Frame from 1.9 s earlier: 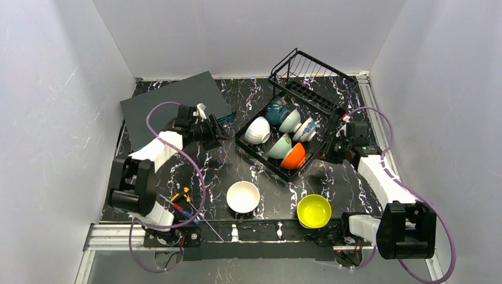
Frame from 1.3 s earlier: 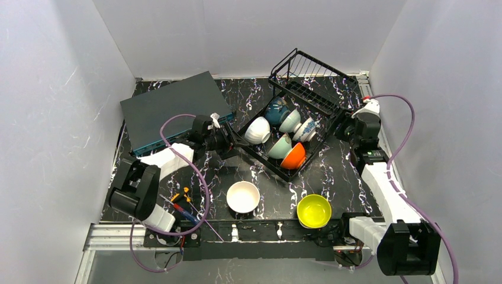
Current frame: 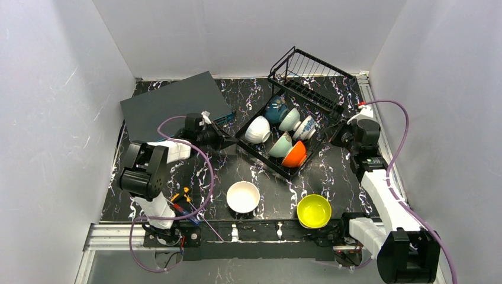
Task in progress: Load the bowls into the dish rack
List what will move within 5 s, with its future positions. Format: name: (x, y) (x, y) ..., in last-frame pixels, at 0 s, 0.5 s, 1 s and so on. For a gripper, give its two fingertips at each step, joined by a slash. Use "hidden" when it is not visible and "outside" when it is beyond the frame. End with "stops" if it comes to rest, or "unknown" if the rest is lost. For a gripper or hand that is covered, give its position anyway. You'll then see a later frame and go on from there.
black wire dish rack: (296, 114) (296, 114) (296, 114) (294, 114) (279, 117) (264, 120) (261, 120) (262, 120) (264, 121) (276, 125) (278, 126)
white ribbed bowl: (258, 129) (258, 129) (258, 129) (255, 129) (236, 128) (221, 128) (219, 128) (219, 127) (222, 125) (235, 122) (238, 122)
orange bowl: (295, 155) (295, 155) (295, 155) (290, 156) (265, 159) (244, 161) (240, 162) (240, 161) (240, 160) (244, 161) (245, 161)
mint green floral bowl: (282, 146) (282, 146) (282, 146) (277, 146) (254, 147) (235, 148) (232, 148) (232, 148) (234, 147) (241, 146) (242, 146)
dark blue bowl: (276, 110) (276, 110) (276, 110) (274, 110) (259, 111) (246, 113) (243, 114) (244, 114) (248, 114) (264, 115) (267, 117)
pale celadon bowl: (290, 120) (290, 120) (290, 120) (287, 121) (270, 124) (256, 127) (253, 127) (254, 127) (257, 127) (268, 131) (271, 133)
blue and white patterned bowl: (305, 129) (305, 129) (305, 129) (302, 130) (282, 135) (266, 139) (263, 140) (263, 140) (266, 142) (273, 147) (275, 149)
robot's left gripper: (238, 141)/(238, 141) (239, 152)/(246, 142) (254, 155)/(258, 150) (251, 154)/(256, 149) (225, 148)/(229, 146) (206, 145)/(208, 144) (206, 155)/(217, 147) (214, 163)/(220, 156) (217, 157)/(218, 156) (223, 151)/(224, 150) (204, 140)/(217, 132)
robot's right gripper: (327, 129)/(327, 129) (326, 135)/(329, 137) (322, 136)/(332, 141) (323, 135)/(334, 141) (324, 139)/(337, 145) (320, 140)/(334, 147) (310, 125)/(322, 132) (303, 127)/(312, 132) (312, 134)/(313, 134) (323, 149)/(325, 149) (324, 142)/(337, 147)

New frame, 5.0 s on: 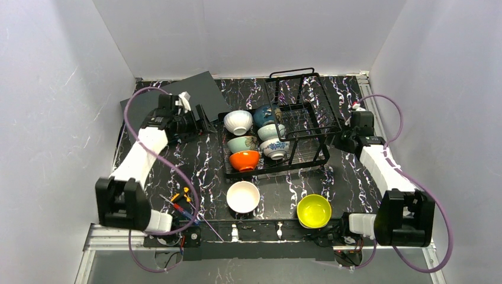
beige bowl with white inside: (243, 197) (243, 197) (243, 197) (243, 197) (241, 191) (241, 173) (230, 162) (230, 165) (234, 165) (239, 161) (243, 155)
robot's left gripper: (202, 139)/(215, 131) (199, 175)/(213, 166) (216, 196)/(230, 189) (229, 204)/(235, 202) (231, 201)/(232, 200) (234, 176)/(235, 176) (222, 168)/(223, 168) (223, 173)/(224, 173) (226, 170)/(227, 170) (205, 156)/(226, 156) (201, 147)/(219, 160)
robot's right gripper: (325, 139)/(339, 145) (347, 121)/(368, 134) (338, 91)/(358, 102) (312, 88)/(328, 94) (273, 110)/(289, 109) (258, 132)/(269, 116) (244, 171)/(245, 145) (244, 192)/(236, 166) (234, 185)/(233, 184) (237, 183)/(237, 180) (244, 164)/(244, 161)

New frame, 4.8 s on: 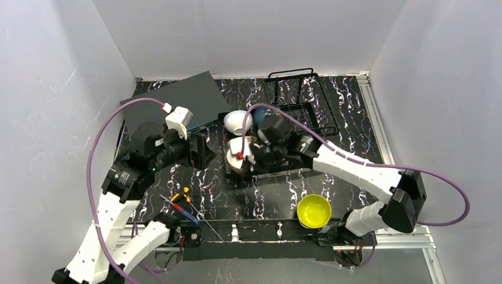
beige bowl with white inside: (242, 157) (244, 152) (243, 153) (242, 155) (242, 155) (238, 164) (238, 170) (239, 158) (243, 139) (246, 133) (247, 128)
orange bowl: hidden (245, 161) (245, 161) (245, 161) (245, 161) (245, 161) (245, 161) (245, 161) (244, 161) (242, 162) (236, 167)
mint green floral bowl: hidden hidden (242, 146) (242, 146) (242, 146) (242, 146) (242, 146) (242, 146) hidden hidden (233, 152)
pale celadon bowl: hidden hidden hidden hidden hidden hidden (271, 133) (271, 133) (271, 133) (269, 134) (263, 138)
robot's left gripper: (197, 147)/(217, 153) (210, 145)/(222, 171) (226, 141)/(230, 170) (242, 148)/(243, 173) (241, 147)/(242, 167) (237, 160)/(238, 178) (238, 166)/(240, 182) (235, 156)/(245, 167) (244, 137)/(256, 143) (248, 133)/(259, 134) (245, 126)/(255, 124)
robot's right gripper: (241, 174)/(241, 172) (243, 160)/(242, 159) (241, 162)/(240, 161) (240, 161)/(239, 160) (239, 161)/(238, 160) (238, 157)/(235, 147) (240, 148)/(242, 130) (272, 104)/(290, 94) (318, 91)/(342, 94) (313, 111)/(329, 112) (308, 114)/(318, 115)

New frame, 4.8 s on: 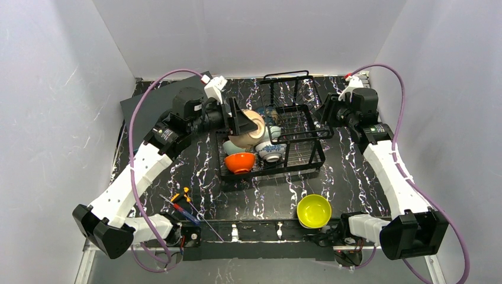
black wire dish rack: (275, 129) (261, 138) (253, 144) stops
beige bowl with white inside: (247, 129) (247, 125) (247, 125) (251, 131) (253, 137) stops
orange bowl: (240, 162) (229, 176) (222, 184) stops
mint green floral bowl: (237, 147) (225, 161) (217, 169) stops
dark blue bowl: (264, 118) (247, 128) (236, 134) stops
pale celadon bowl: (267, 135) (253, 144) (245, 150) stops
blue and white patterned bowl: (271, 151) (258, 160) (251, 166) stops
robot's left gripper: (247, 127)/(257, 126) (244, 124)/(254, 120) (248, 123)/(256, 115) (251, 131)/(259, 123) (252, 136)/(261, 128) (251, 138)/(260, 129) (243, 140)/(259, 130) (228, 140)/(247, 133) (209, 148)/(230, 143) (206, 152)/(228, 146) (210, 160)/(231, 152)
robot's right gripper: (313, 114)/(323, 115) (296, 120)/(305, 119) (287, 125)/(300, 122) (287, 115)/(302, 109) (273, 124)/(283, 114) (260, 134)/(268, 123) (258, 135)/(266, 125) (258, 135)/(267, 124) (258, 136)/(268, 124) stops

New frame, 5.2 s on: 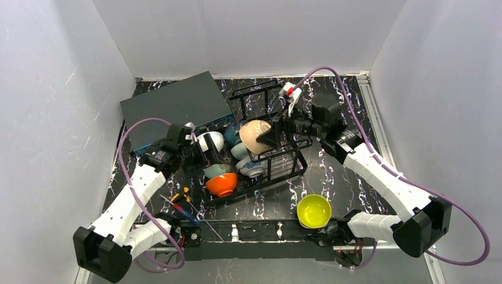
black wire dish rack: (253, 144) (253, 144) (253, 143) (256, 140) (259, 136) stops
beige bowl with white inside: (256, 137) (256, 137) (256, 136) (260, 132) (264, 128) stops
white ribbed bowl: (209, 144) (209, 144) (209, 143) (213, 139) (217, 134) stops
orange bowl: (222, 184) (222, 184) (222, 184) (224, 180) (227, 174) stops
mint green floral bowl: (217, 169) (217, 169) (218, 168) (220, 163) (224, 158) stops
dark blue bowl: (236, 134) (236, 134) (237, 134) (240, 131) (245, 127) stops
robot's left gripper: (206, 173)/(224, 161) (196, 184)/(210, 170) (200, 181)/(201, 181) (204, 175)/(204, 175) (204, 170)/(205, 169) (186, 167)/(203, 157) (215, 174)/(230, 169) (247, 188)/(265, 195) (277, 200)/(291, 214) (303, 211)/(311, 222) (318, 223)/(323, 232)
robot's right gripper: (256, 138)/(268, 123) (258, 134)/(270, 119) (259, 131)/(272, 116) (261, 128)/(274, 113) (262, 124)/(277, 110) (271, 109)/(290, 102) (274, 105)/(292, 104) (276, 105)/(293, 105) (277, 107)/(294, 107) stops

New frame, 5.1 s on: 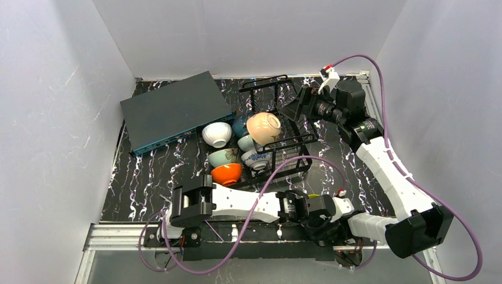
lime green bowl: (314, 211) (311, 208) (304, 200) (296, 173) (268, 138) (256, 138) (244, 140) (236, 143) (233, 151) (230, 159) (228, 164)
robot's left gripper: (319, 225)/(323, 232) (320, 224)/(320, 224) (313, 218)/(313, 218) (302, 187)/(302, 187) (272, 149)/(272, 149) (245, 123)/(245, 123) (240, 138)/(239, 138) (229, 164)/(229, 165) (228, 173)/(228, 173) (227, 175)/(227, 175) (225, 151)/(227, 173)
robot's right gripper: (280, 109)/(297, 109) (281, 108)/(298, 109) (282, 108)/(298, 108) (287, 105)/(305, 98) (286, 106)/(301, 88) (281, 127)/(288, 100) (269, 146)/(267, 114) (252, 163)/(243, 131) (237, 171)/(226, 141) (236, 169)/(227, 150) (235, 166)/(228, 146)

